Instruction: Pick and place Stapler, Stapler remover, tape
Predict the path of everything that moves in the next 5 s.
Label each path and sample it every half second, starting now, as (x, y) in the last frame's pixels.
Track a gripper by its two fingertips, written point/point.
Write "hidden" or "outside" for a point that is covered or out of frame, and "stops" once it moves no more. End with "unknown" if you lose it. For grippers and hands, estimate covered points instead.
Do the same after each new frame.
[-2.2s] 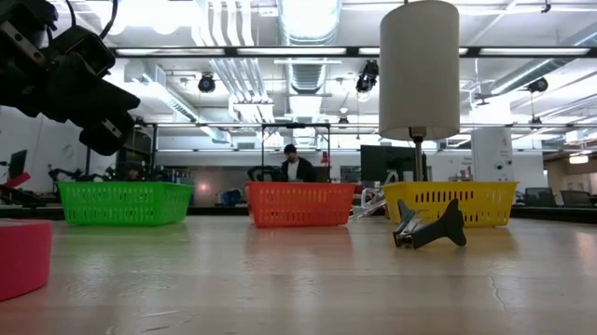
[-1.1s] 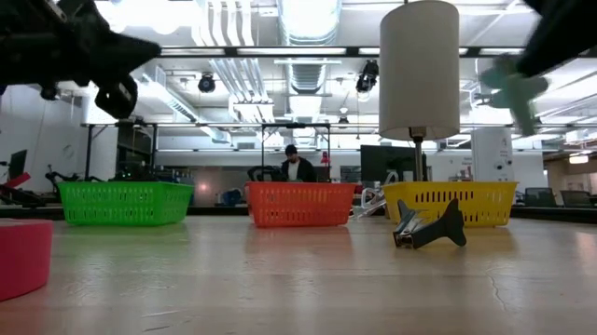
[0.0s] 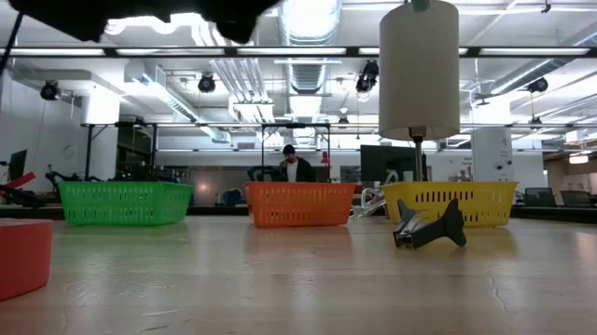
mint green staple remover: (420, 2) (412, 1) (404, 1) (397, 0) (397, 0) (394, 2) (326, 57) (218, 116) (162, 150) (147, 175) hidden
robot's left gripper: outside outside outside outside outside outside (328, 43)/(328, 43) (202, 109)/(202, 109) (150, 143)/(150, 143) (142, 166)/(145, 167) (207, 124)/(218, 120)
robot's right gripper: outside outside outside outside outside outside outside outside outside/(440, 13) outside/(439, 13) (464, 60)/(455, 72)

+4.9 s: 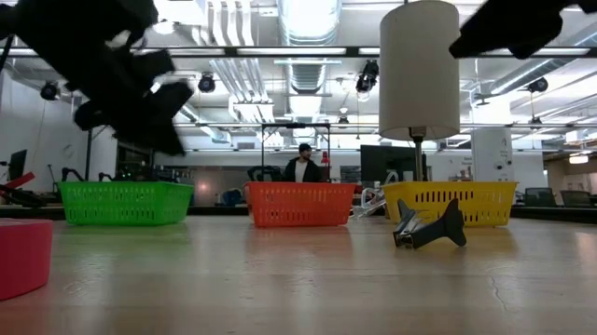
black staple remover: (430, 226) (430, 226) (430, 226) (430, 226) (428, 226) (419, 192) (386, 133) (358, 82) (346, 58) (340, 53) (337, 51)
robot's left gripper: (179, 148)/(189, 147) (278, 3)/outside (289, 12)/outside (289, 13)/outside (289, 16)/outside (288, 29)/(293, 10) (289, 59)/(294, 42) (323, 47)/(326, 23) (337, 48)/(343, 21) (336, 50)/(341, 27) (336, 50)/(338, 37)
robot's right gripper: (459, 39)/(450, 54) (477, 120)/(461, 127) (462, 187)/(444, 181) (453, 216)/(441, 208) (448, 212)/(444, 209) (444, 201)/(444, 201) (402, 107)/(402, 107) (379, 48)/(379, 48) (374, 33)/(373, 33) (367, 32)/(367, 32) (363, 28)/(363, 28)

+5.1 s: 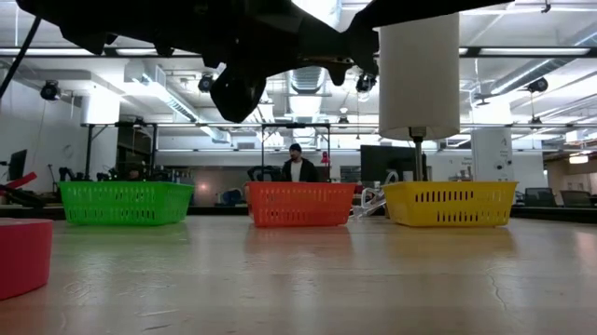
black staple remover: (337, 50) (337, 56) (315, 103) (231, 135) (161, 159) (142, 172) (136, 178) hidden hidden hidden hidden
robot's left gripper: (335, 53)/(336, 45) (335, 52)/(335, 52) (323, 83)/(323, 83) (224, 122)/(224, 122) (169, 134)/(169, 134) (145, 158)/(145, 159) (141, 160)/(147, 163) (141, 150)/(143, 156) (62, 199)/(47, 193) (23, 201)/outside (3, 267)/outside
robot's right gripper: (362, 27)/(361, 27) (360, 26)/(360, 26) (378, 6)/(365, 17) (412, 14)/(394, 28) (414, 29)/(399, 39) (413, 30)/(401, 39) (416, 45)/(406, 51) (420, 49)/(410, 55) (420, 51)/(411, 56) (424, 61)/(414, 66) (422, 61)/(415, 64)

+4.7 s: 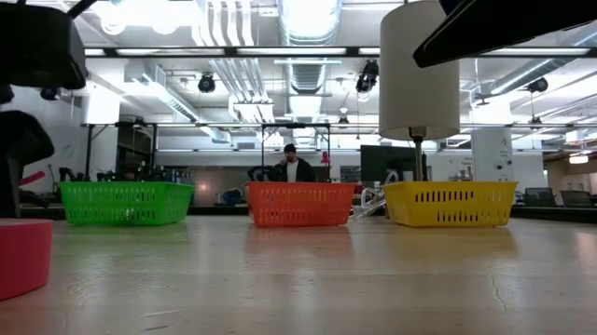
small green stapler: hidden hidden (71, 210) (215, 234) (215, 234) (215, 234) (215, 234) (219, 234) (266, 202) (393, 146) (442, 168)
robot's left gripper: (2, 230)/outside (9, 257)/outside (86, 210)/(76, 209) (230, 30)/(228, 24) (179, 145)/(171, 136) (148, 150)/(129, 137) (150, 148)/(133, 136) (162, 141)/(150, 132) (163, 141)/(152, 133) (153, 149)/(139, 141) (157, 148)/(147, 140)
robot's right gripper: (423, 61)/(415, 65) (422, 60)/(414, 64) (420, 55)/(411, 61) (421, 51)/(408, 63) (349, 71)/(340, 88) (245, 202)/(250, 194) (210, 239)/(221, 224) (216, 238)/(219, 233) (252, 196)/(253, 195) (389, 152)/(389, 151) (438, 167)/(441, 167)

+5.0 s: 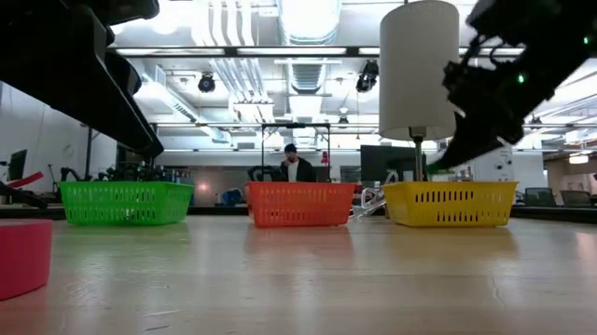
robot's left gripper: (157, 148)/(147, 140) (109, 176)/(85, 166) outside outside outside outside outside outside outside outside outside
robot's right gripper: (438, 167)/(441, 167) (438, 172)/(445, 173) (431, 141)/(437, 148) (465, 121)/(461, 128) (498, 66)/(498, 66) (557, 35)/(557, 35) (543, 25)/(543, 25) (542, 29)/(542, 29) stops

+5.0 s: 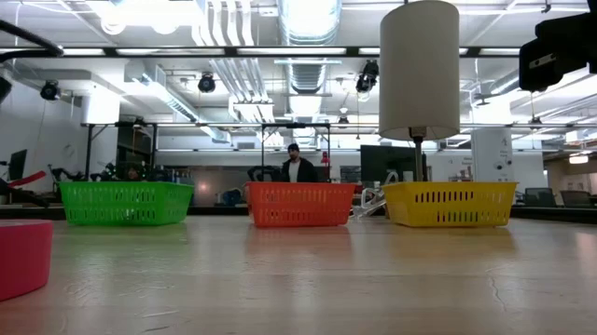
mint green staple remover: hidden hidden hidden (51, 198) (137, 142) (148, 145) (128, 165) (120, 174) stops
robot's left gripper: outside outside outside outside (134, 114)/(134, 114) (142, 139)/(143, 139) (111, 153)/(111, 153) (103, 167)/(105, 167) (104, 167)/(106, 168) (108, 166)/(109, 167) (110, 165)/(111, 166)

